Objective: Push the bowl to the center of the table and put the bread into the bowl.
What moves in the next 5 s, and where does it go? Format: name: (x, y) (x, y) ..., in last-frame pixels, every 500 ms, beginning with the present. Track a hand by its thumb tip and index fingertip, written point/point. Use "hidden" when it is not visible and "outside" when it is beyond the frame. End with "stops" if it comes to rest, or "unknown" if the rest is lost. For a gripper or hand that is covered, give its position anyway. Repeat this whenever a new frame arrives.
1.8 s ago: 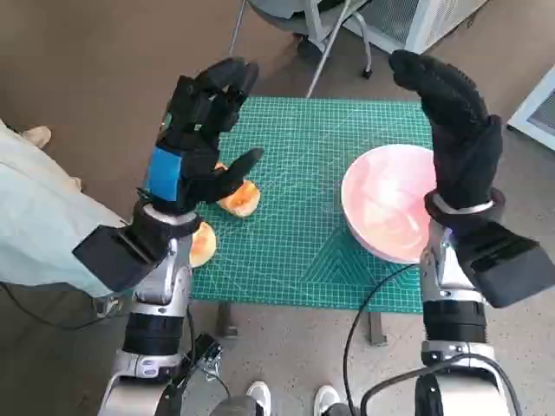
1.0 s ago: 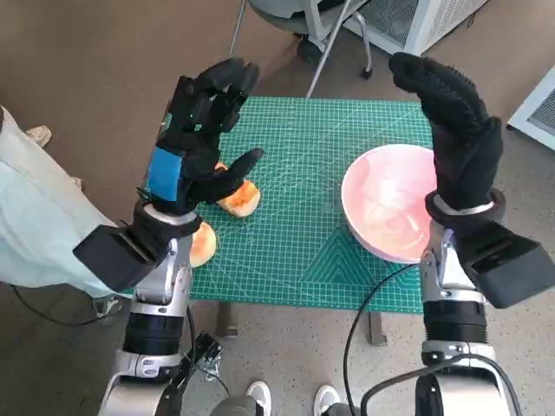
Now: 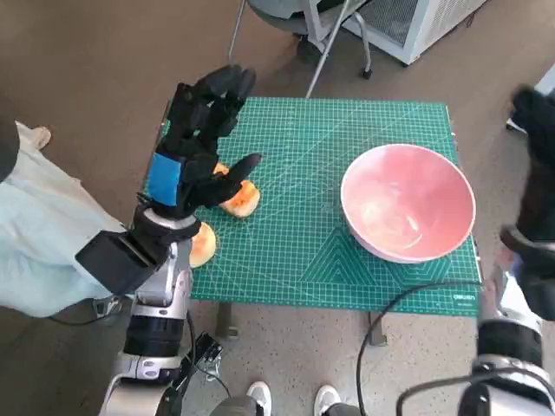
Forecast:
pink bowl: (408, 203) (408, 203) (408, 203) (391, 200) (374, 198) (348, 191) (341, 190) stops
left robot hand: (258, 158)/(236, 68) (258, 158)/(235, 68) (257, 158)/(234, 70) (251, 159)/(230, 73) (246, 161)/(226, 75) (240, 164)/(218, 79) (234, 170)/(213, 86) (207, 169)/(203, 99) (205, 166)/(216, 103) (208, 177)/(230, 125) (211, 191)/(242, 151)
right robot hand: (553, 156)/(519, 94) (553, 182)/(538, 140) (546, 199)/(509, 177) (517, 176)/(481, 159) (488, 152)/(454, 141) (471, 134)/(433, 126) (461, 129)/(423, 122) (489, 96)/(447, 80) (494, 93)/(414, 42) (491, 108)/(398, 46) (488, 127)/(391, 60)

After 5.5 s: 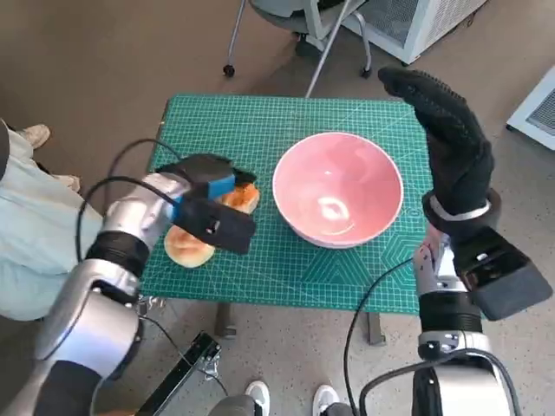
long striped bread roll: (232, 188) (229, 194) (222, 151) (263, 134) (317, 126) (328, 153) (333, 186) (329, 203) stops
left robot hand: (213, 205)/(254, 178) (212, 206)/(254, 186) (199, 165)/(245, 137) (242, 150)/(289, 118) (299, 144)/(347, 111) (312, 170)/(362, 135) (308, 182)/(363, 137) (264, 183)/(319, 124) (176, 213)/(221, 155) (162, 249)/(207, 194) (166, 270)/(209, 221)
right robot hand: (485, 146)/(383, 74) (486, 148)/(385, 78) (489, 148)/(387, 78) (494, 148)/(390, 78) (499, 148)/(394, 78) (501, 153)/(397, 83) (507, 154)/(402, 83) (509, 155)/(404, 84) (506, 156)/(401, 87) (497, 156)/(394, 90) (494, 155)/(391, 91)

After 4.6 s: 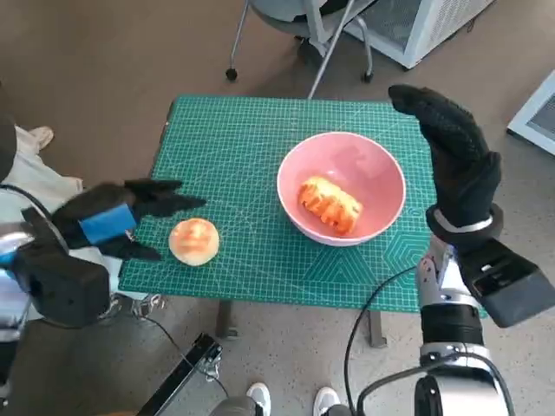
round bread bun: (193, 243) (193, 243) (198, 240) (199, 233) (197, 203) (251, 157) (295, 140) (327, 166) (332, 161) (344, 177) (344, 177)
left robot hand: (160, 257)/(204, 202) (168, 274)/(211, 225) (176, 266)/(222, 221) (187, 254)/(227, 219) (184, 224)/(221, 185) (236, 180)/(283, 137) (282, 164)/(336, 115) (317, 191)/(375, 132) (344, 170)/(391, 81) (322, 127)/(305, 10) (289, 146)/(258, 30)
right robot hand: (495, 156)/(393, 91) (493, 154)/(391, 91) (494, 156)/(392, 92) (497, 154)/(393, 90) (499, 153)/(394, 88) (493, 153)/(390, 91) (491, 153)/(390, 91) (495, 154)/(393, 90) (504, 154)/(399, 88) (521, 151)/(415, 76) (523, 144)/(417, 59)

